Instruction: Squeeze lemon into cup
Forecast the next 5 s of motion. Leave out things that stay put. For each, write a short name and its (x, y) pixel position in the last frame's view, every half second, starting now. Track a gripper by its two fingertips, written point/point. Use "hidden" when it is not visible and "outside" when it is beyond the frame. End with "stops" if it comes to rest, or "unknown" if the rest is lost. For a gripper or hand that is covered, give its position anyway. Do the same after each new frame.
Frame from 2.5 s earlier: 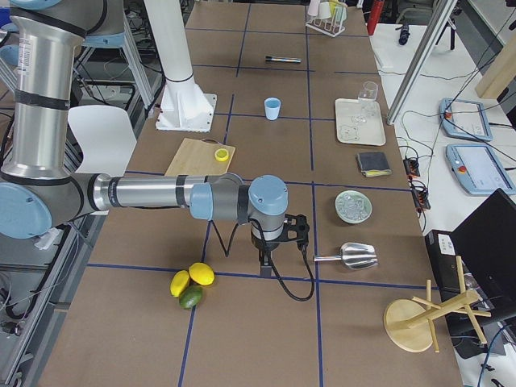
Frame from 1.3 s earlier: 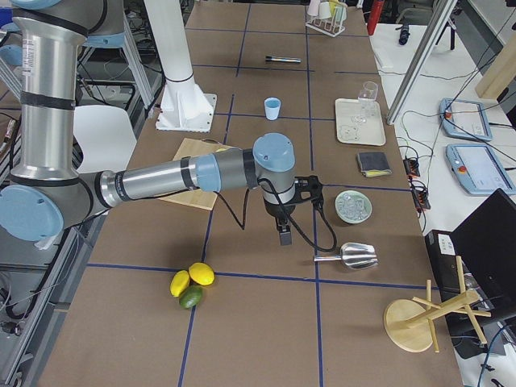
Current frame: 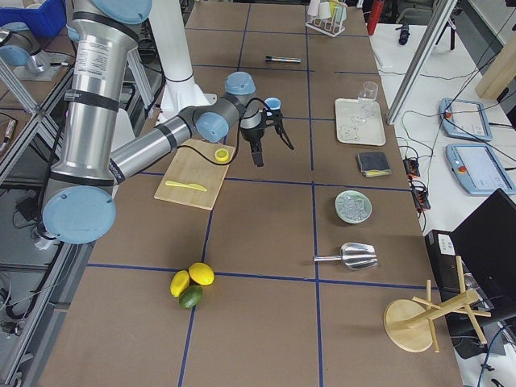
yellow lemon half: (222, 155) (222, 155) (222, 155) (222, 155) (222, 155) (222, 155) (222, 156) (223, 152) (225, 145) (233, 126) (242, 108)
robot's right gripper: (259, 148)/(261, 166) (242, 140)/(240, 157) (232, 141)/(230, 156) (229, 142)/(227, 157) (225, 145)/(223, 160) (222, 149)/(221, 163) (222, 151)/(221, 162) (223, 151)/(222, 161) (223, 142)/(222, 153) (226, 128)/(225, 137) (240, 107)/(238, 114)

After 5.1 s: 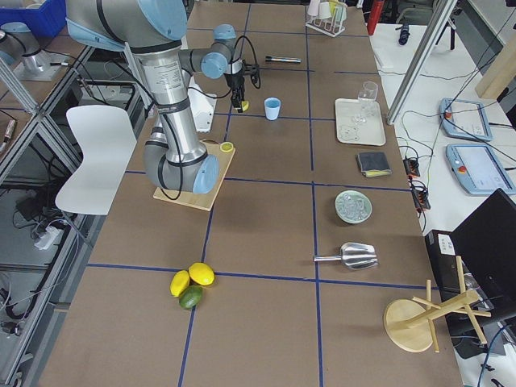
yellow lemon half: (243, 106) (261, 96) (268, 97) (275, 97) hidden hidden hidden hidden hidden hidden hidden
robot's left gripper: outside outside outside outside outside outside outside outside (303, 15)/(297, 20) (297, 35)/(297, 40) (298, 51)/(298, 56)
robot's right gripper: (242, 106)/(240, 113) (261, 95)/(259, 102) (276, 92)/(274, 98) (275, 97)/(273, 103) (275, 92)/(271, 103) (279, 92)/(279, 104) (303, 115)/(308, 129) (306, 169)/(314, 187) (285, 220)/(293, 244) (271, 230)/(276, 258) (269, 232)/(273, 260)

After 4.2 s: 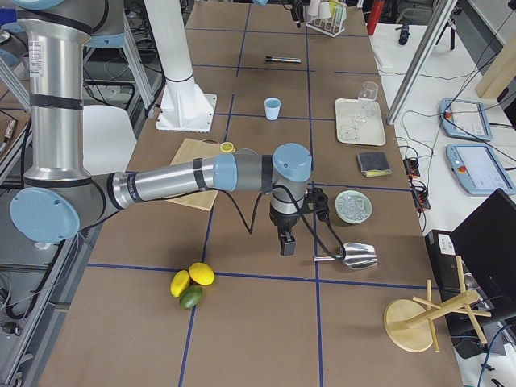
metal muddler with black tip: (283, 59) (283, 59) (283, 59) (283, 59) (283, 59) (283, 59) (283, 58) (284, 58) (287, 56) (292, 54) (293, 56)
robot's left gripper: (301, 23)/(297, 28) (296, 42)/(296, 46) (298, 53)/(298, 59) (298, 54)/(296, 60) (297, 54)/(296, 60) (296, 56)/(295, 62) (295, 59)/(293, 64) (294, 60)/(293, 63) (297, 57)/(296, 59) (306, 52)/(303, 54) (311, 45)/(307, 46)
robot's right gripper: (278, 226)/(284, 253) (270, 231)/(275, 259) (269, 232)/(273, 260) (269, 233)/(273, 261) (269, 233)/(272, 261) (268, 234)/(272, 262) (268, 235)/(272, 263) (268, 235)/(271, 263) (267, 235)/(270, 264) (266, 237)/(269, 265) (264, 238)/(266, 267)

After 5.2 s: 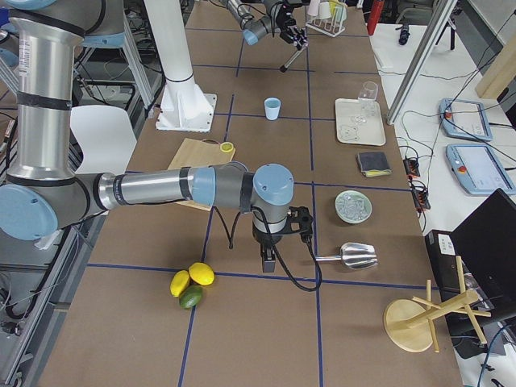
metal muddler with black tip: (293, 57) (287, 68) (281, 78) (277, 86) (277, 88) (278, 89) (287, 78) (293, 66) (294, 55) (286, 55) (281, 54)
robot's left gripper: (306, 48)/(301, 49) (289, 63)/(284, 64) (283, 71)/(278, 72) (286, 76)/(281, 77) (285, 86)/(280, 87) (286, 77)/(281, 78) (297, 64)/(292, 65) (304, 59)/(299, 61) (306, 55)/(302, 57) (296, 53)/(295, 55) (292, 55)/(291, 58)
robot's right gripper: (264, 238)/(266, 267) (264, 240)/(266, 269) (264, 241)/(265, 270) (264, 241)/(265, 270) (263, 242)/(265, 271) (263, 243)/(265, 272) (262, 245)/(263, 275) (262, 246)/(263, 275) (268, 245)/(269, 274) (275, 245)/(276, 273) (275, 245)/(277, 273)

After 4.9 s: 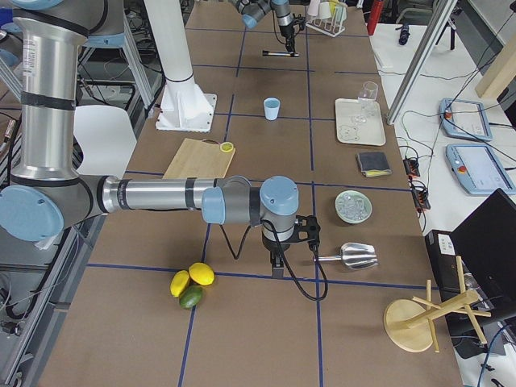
robot's left gripper: (292, 54)/(291, 57) (291, 57)/(291, 60) (291, 58)/(291, 62) (297, 48)/(294, 58) (311, 16)/(305, 26) outside outside stops

